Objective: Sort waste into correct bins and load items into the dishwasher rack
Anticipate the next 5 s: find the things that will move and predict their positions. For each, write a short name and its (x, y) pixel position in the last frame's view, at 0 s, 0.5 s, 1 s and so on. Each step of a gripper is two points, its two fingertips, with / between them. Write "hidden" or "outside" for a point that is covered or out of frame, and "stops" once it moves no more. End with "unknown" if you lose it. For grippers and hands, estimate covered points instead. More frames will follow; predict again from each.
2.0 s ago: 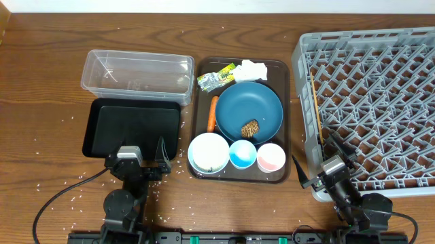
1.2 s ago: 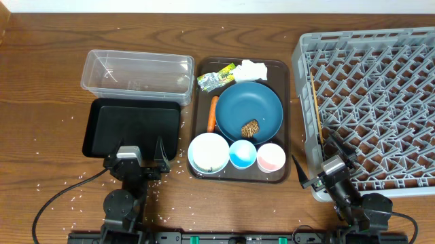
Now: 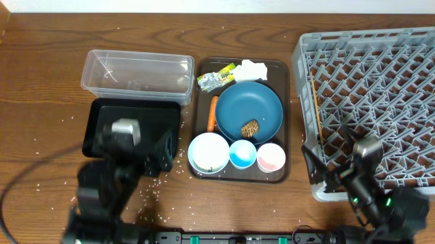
light blue cup: (243, 154) (243, 154) (243, 154) (243, 154) (237, 131) (240, 118) (253, 117) hidden hidden hidden hidden
robot's left gripper: (131, 126)/(169, 130) (182, 114)/(214, 120) (216, 138)/(237, 148) (227, 149)/(236, 154) (220, 142)/(220, 143) (233, 106)/(233, 106) (247, 114)/(248, 114) (230, 98)/(242, 103) (218, 94)/(231, 97) (217, 100)/(230, 102) (224, 128)/(242, 137)
robot's right gripper: (302, 145)/(337, 127) (298, 112)/(325, 108) (308, 117)/(338, 125) (321, 120)/(353, 134) (318, 122)/(350, 133) (286, 123)/(290, 109) (258, 130)/(257, 112) (282, 114)/(291, 106) (405, 128)/(419, 143) (420, 139)/(428, 160) (407, 114)/(418, 138)

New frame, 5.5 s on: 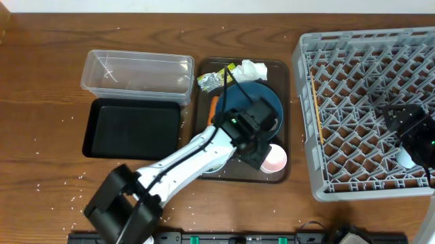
pink cup: (272, 158) (268, 167) (248, 125) (243, 110) (249, 111) (251, 113) (252, 110) (331, 90) hidden hidden hidden
robot's left gripper: (245, 147)/(261, 158) (257, 160)/(258, 161) (232, 117)/(233, 117) (239, 109)/(239, 110) (241, 109)/(241, 109) (242, 111)/(243, 111) (241, 106)/(245, 111) (238, 101)/(246, 108) (237, 104)/(245, 111) (233, 107)/(243, 112) (225, 110)/(238, 114)
robot's right gripper: (386, 108)/(403, 130) (386, 108)/(403, 130) (362, 106)/(383, 118) (277, 120)/(290, 99) (254, 130)/(259, 113) (256, 130)/(263, 104) (258, 127)/(263, 109) (330, 97)/(346, 96) outside outside outside

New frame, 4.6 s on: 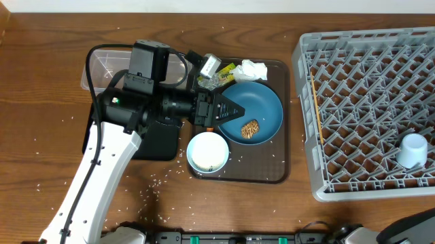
dark blue plate: (249, 113) (249, 113) (249, 113) (250, 113) (249, 116) (248, 121) (193, 120) (112, 122) (105, 110) (109, 108) (117, 108)
brown mushroom: (250, 129) (250, 129) (250, 129) (251, 129) (248, 132) (244, 138) (199, 143) hidden hidden hidden hidden
robot's left gripper: (232, 107)/(243, 112) (219, 110)/(234, 114) (202, 106)/(221, 112) (209, 112)/(225, 118) (221, 113)/(221, 113) (214, 107)/(215, 108) (146, 116)/(147, 116) (78, 122)/(79, 122) (96, 103)/(97, 103) (95, 96)/(96, 96) (99, 98)/(99, 98)
robot's right gripper: outside outside (358, 96)/(380, 112) (357, 98)/(382, 114) (356, 99)/(382, 116) (355, 101)/(381, 118) stops

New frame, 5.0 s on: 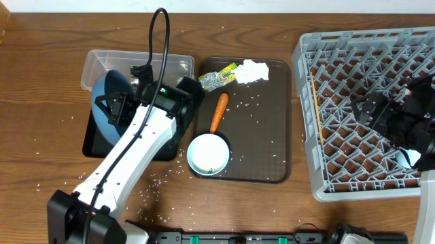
dark blue plate: (113, 109) (178, 99) (232, 96) (261, 106) (295, 88) (415, 42) (433, 70) (423, 64) (414, 59) (394, 58) (393, 58)
robot's left gripper: (99, 98)/(99, 98) (124, 91)/(125, 91) (201, 86)/(202, 86) (216, 87)/(217, 87) (199, 81)/(234, 91) (196, 85)/(231, 95) (193, 89)/(228, 100) (193, 89)/(228, 101) (193, 89)/(228, 100) (192, 91)/(227, 102) (181, 93)/(217, 104)
robot's right gripper: (353, 102)/(382, 120) (340, 96)/(366, 104) (290, 108)/(309, 100) (293, 102)/(294, 102) (338, 87)/(338, 87) outside outside outside (416, 37)/(419, 34) (379, 51)/(410, 29) (303, 75)/(329, 64)

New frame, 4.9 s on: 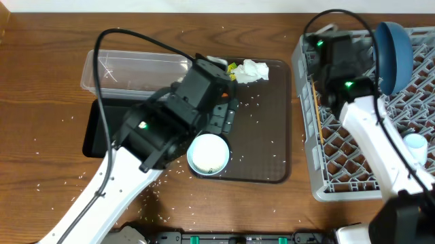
robot's left gripper: (187, 93)/(223, 104) (119, 116)/(165, 121) (126, 120)/(171, 125) (145, 120)/(184, 127) (175, 145)/(205, 154) (202, 104)/(225, 116) (214, 106)/(230, 116) (219, 110)/(228, 116) (207, 79)/(219, 84) (214, 104)/(232, 114) (220, 111)/(226, 115)
robot's right gripper: (318, 69)/(349, 55) (252, 103)/(278, 103) (245, 105)/(268, 104) (252, 96)/(274, 93) (264, 84)/(287, 88) (280, 77)/(305, 83) (314, 85)/(347, 95) (313, 90)/(347, 99) (313, 91)/(347, 100) (312, 95)/(346, 104) (312, 95)/(346, 104)

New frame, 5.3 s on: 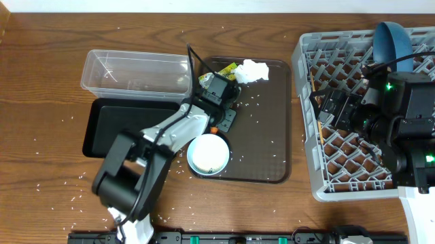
orange carrot: (220, 114) hidden (162, 85) (136, 121) (127, 147) hidden hidden (124, 148) stops
robot's left gripper: (221, 113)/(224, 115) (186, 76)/(190, 78) (156, 79)/(160, 78) (125, 121)/(132, 113) (135, 110)/(146, 98) (191, 60)/(207, 64) (222, 69)/(235, 77) (222, 78)/(230, 84) (226, 83)/(227, 84) (223, 81)/(224, 81) (180, 73)/(180, 74)
robot's right gripper: (313, 96)/(347, 105) (313, 96)/(347, 105) (313, 96)/(347, 106) (313, 97)/(347, 107) (313, 97)/(347, 107) (313, 95)/(348, 104) (312, 95)/(347, 105) (306, 96)/(339, 107) stops

